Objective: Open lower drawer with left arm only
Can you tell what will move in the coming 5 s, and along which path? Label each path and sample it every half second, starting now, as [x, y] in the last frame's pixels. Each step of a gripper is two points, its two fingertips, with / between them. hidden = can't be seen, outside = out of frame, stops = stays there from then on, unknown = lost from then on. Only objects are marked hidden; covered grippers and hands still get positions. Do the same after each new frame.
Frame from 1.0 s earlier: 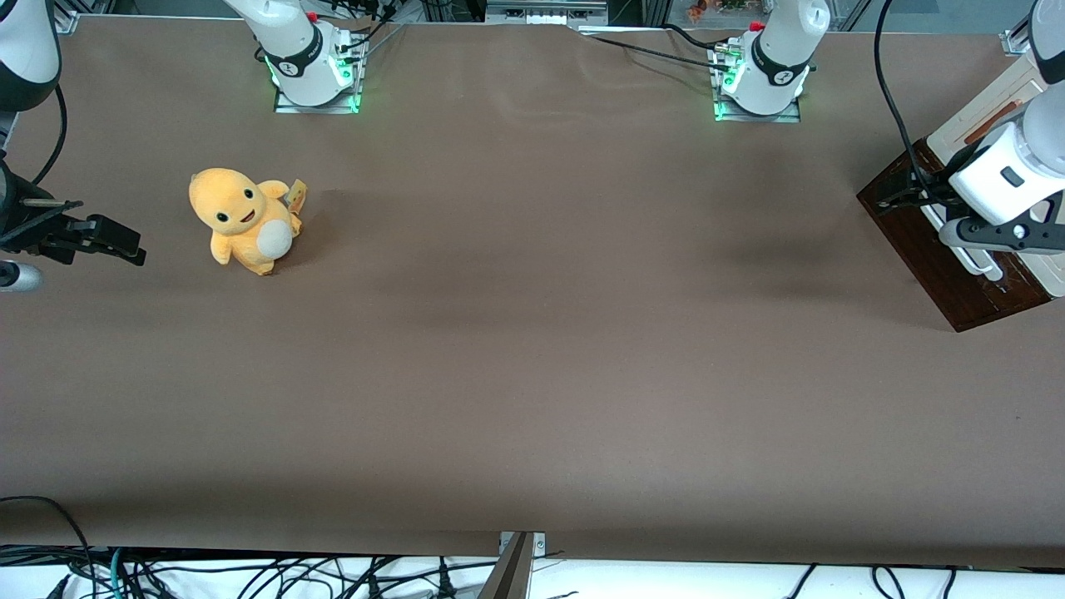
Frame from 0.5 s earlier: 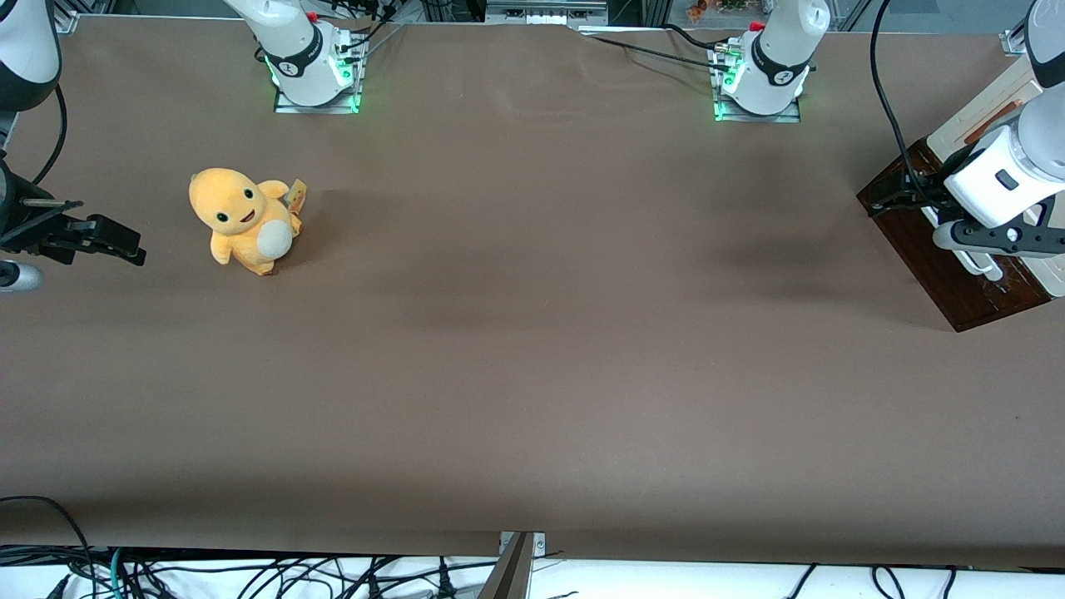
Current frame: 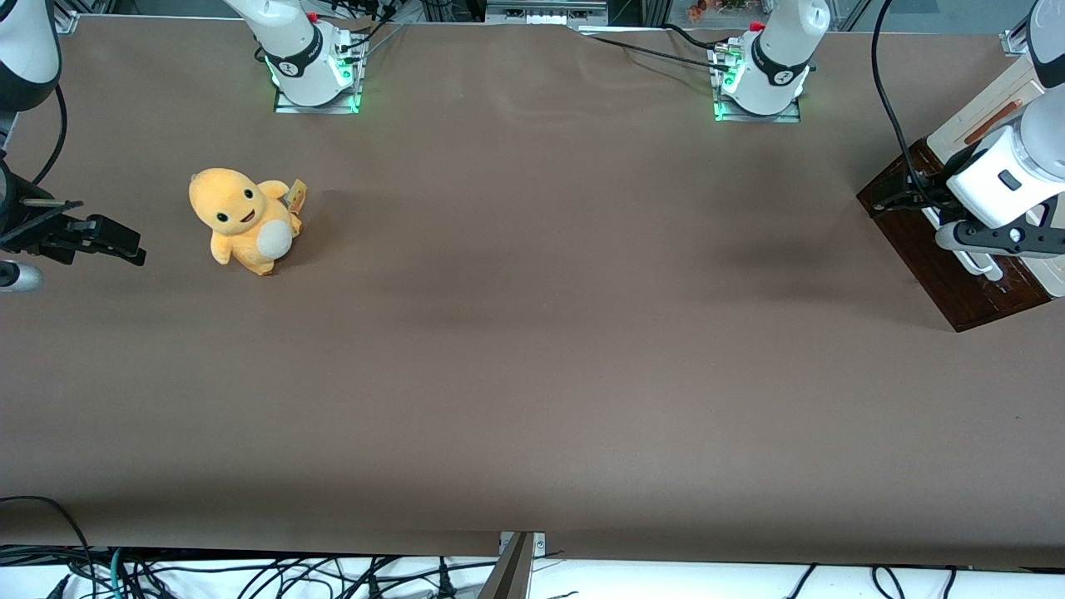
gripper: [873, 212]/[937, 218] [873, 212]/[937, 218] [873, 212]/[937, 218] [873, 212]/[937, 218] [874, 214]/[938, 219] [903, 236]/[963, 232] [921, 258]/[982, 243] [926, 262]/[985, 246] [923, 257]/[979, 248] [938, 252]/[987, 249] [961, 247]/[976, 246]

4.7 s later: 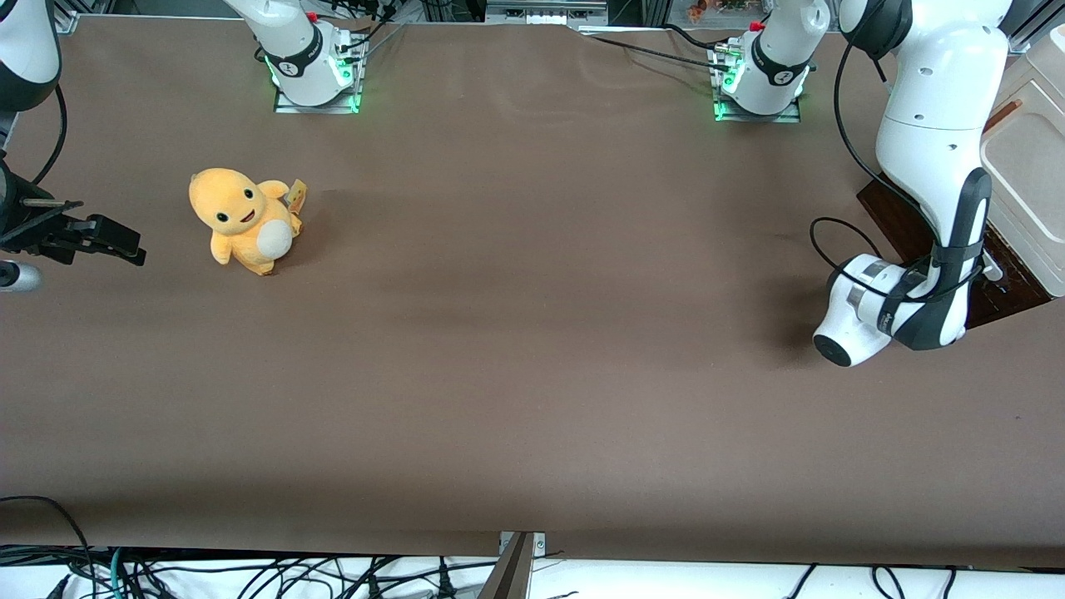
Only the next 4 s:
dark wooden drawer with white handle: [1007, 210] [995, 215] [984, 220] [970, 226] [957, 231] stops
gripper: [952, 248]/[982, 246] [961, 247]/[976, 246] [950, 254]/[964, 253] [923, 264]/[937, 263] [901, 269]/[931, 269] [861, 286]/[915, 279] [897, 304]/[948, 286] [932, 285]/[989, 275] [900, 210]/[965, 213]

